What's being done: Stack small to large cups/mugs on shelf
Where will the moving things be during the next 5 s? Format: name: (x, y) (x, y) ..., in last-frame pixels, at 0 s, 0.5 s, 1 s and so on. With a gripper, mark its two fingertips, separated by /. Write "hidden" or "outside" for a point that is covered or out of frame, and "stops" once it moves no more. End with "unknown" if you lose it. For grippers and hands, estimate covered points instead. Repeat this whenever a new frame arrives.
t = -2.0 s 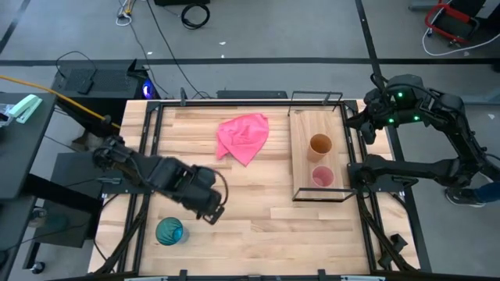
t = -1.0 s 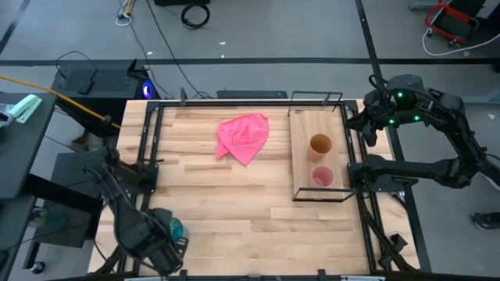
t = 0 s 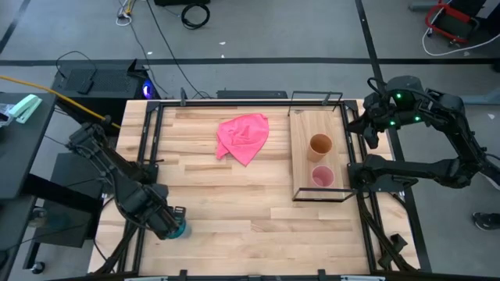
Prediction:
teal translucent cup: (173, 228) (173, 226) (173, 225) (178, 216) (190, 197) (206, 171) (223, 146) (232, 141) (258, 144) (267, 147) (268, 153)
robot's left gripper: (159, 217)/(166, 218) (160, 217)/(166, 218) (161, 214)/(166, 215) (166, 208)/(166, 208) (175, 206)/(175, 206) (196, 177)/(196, 177) (208, 137)/(208, 137) (223, 130)/(223, 130) (250, 137)/(250, 137) (262, 135)/(262, 135) (262, 141)/(262, 141)
robot's right gripper: (345, 130)/(346, 126) (345, 130)/(346, 126) (345, 130)/(346, 126) (344, 130)/(346, 126) (342, 126)/(344, 123) (342, 124)/(344, 122) (342, 121)/(344, 119) (339, 119)/(341, 117) (333, 116)/(335, 114) stops

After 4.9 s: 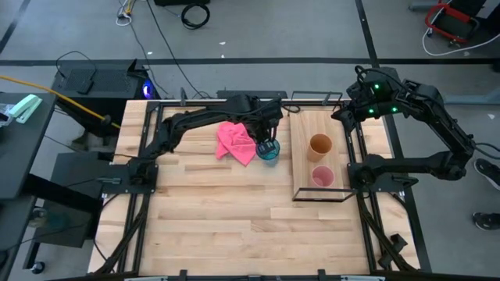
robot's left gripper: (263, 140)/(263, 140) (262, 143)/(262, 143) (264, 141)/(265, 143) (264, 133)/(266, 136) (245, 114)/(248, 117) (222, 102)/(225, 104) (203, 123)/(206, 125) (205, 129)/(208, 131) (208, 128)/(210, 130) stops
robot's right gripper: (331, 117)/(333, 115) (331, 117)/(333, 115) (331, 117)/(333, 115) (329, 117)/(331, 115) (310, 121)/(311, 119) (287, 129)/(289, 126) (279, 137)/(281, 134) (278, 141)/(279, 138) (275, 142)/(277, 137) stops

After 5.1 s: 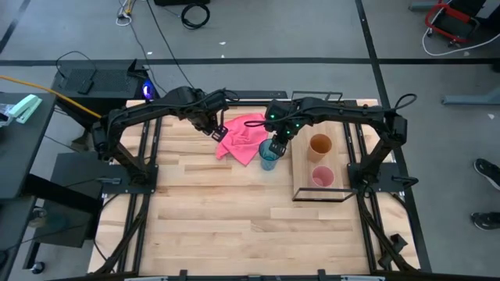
teal translucent cup: (270, 155) (271, 155) (272, 150) (283, 130) (303, 109) (320, 107) (320, 117) stops
robot's left gripper: (209, 128)/(211, 129) (209, 128)/(211, 129) (211, 127)/(212, 128) (213, 126)/(214, 127) (216, 125)/(217, 125) (217, 126)/(217, 126) (221, 127)/(221, 127) stops
robot's right gripper: (274, 143)/(276, 139) (275, 142)/(275, 140) (275, 140)/(275, 140) (286, 117)/(286, 117) (312, 88)/(312, 88) (331, 95)/(331, 95) (329, 106)/(330, 106) (328, 106)/(328, 106) (327, 106)/(327, 105) (327, 107)/(329, 106) (331, 106)/(333, 105)

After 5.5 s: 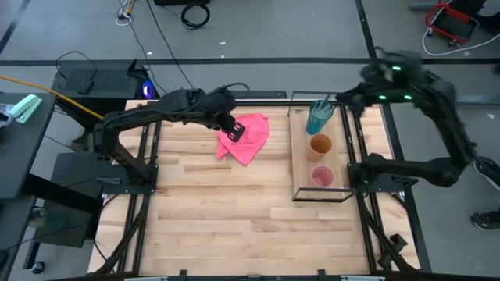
robot's left gripper: (234, 125)/(235, 125) (239, 118)/(239, 119) (222, 134)/(222, 136) (205, 114)/(206, 115) (239, 142)/(239, 144) (229, 131)/(229, 132) (223, 94)/(223, 95) (243, 80)/(244, 82) (257, 91)/(257, 92) (258, 101)/(258, 102) (259, 141)/(259, 143)
robot's right gripper: (334, 98)/(335, 97) (380, 96)/(380, 94) (392, 103)/(391, 101) (424, 96)/(424, 92) (427, 113)/(425, 109) (442, 103)/(441, 99) (410, 106)/(409, 102) (392, 126)/(388, 123) (429, 154)/(423, 150) (449, 202)/(442, 201) (472, 240)/(464, 237)

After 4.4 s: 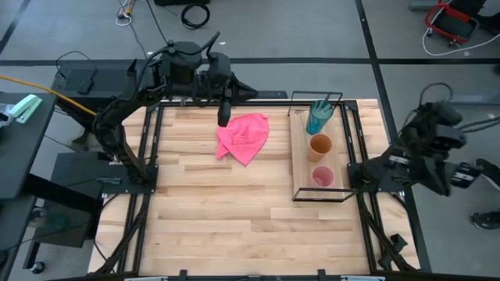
robot's left gripper: (257, 94)/(257, 96) (259, 133)/(259, 134) (248, 183)/(247, 184) (211, 216)/(211, 219) (159, 279)/outside outside (101, 266)/(99, 267) (90, 208)/(87, 210) (124, 219)/(122, 220) (128, 235)/(127, 235) (130, 240)/(128, 241)
robot's right gripper: (443, 196)/(437, 194) (465, 234)/(458, 231) (475, 232)/(467, 230) (470, 233)/(462, 231) (467, 231)/(460, 228) (467, 224)/(460, 221) (461, 228)/(454, 225) (456, 227)/(449, 224) (430, 228)/(425, 225) (424, 224)/(419, 222) (411, 225)/(406, 224)

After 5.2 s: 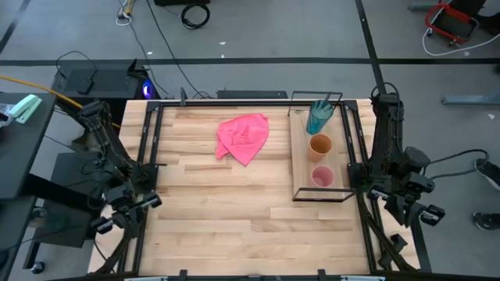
robot's left gripper: (134, 239)/(133, 240) (138, 239)/(136, 240) (144, 242)/(142, 243) (149, 245)/(147, 246) (144, 237)/(143, 238) (141, 229)/(139, 230) (138, 222)/(136, 223) (149, 226)/(147, 227) stops
robot's right gripper: (406, 228)/(402, 226) (387, 222)/(383, 219) (377, 218)/(373, 215) (370, 225)/(366, 223) (369, 226)/(366, 223) (369, 227)/(365, 224) (366, 226)/(362, 223) (361, 231)/(358, 228) (357, 233)/(354, 230) (366, 219)/(363, 217) (367, 214)/(364, 212)

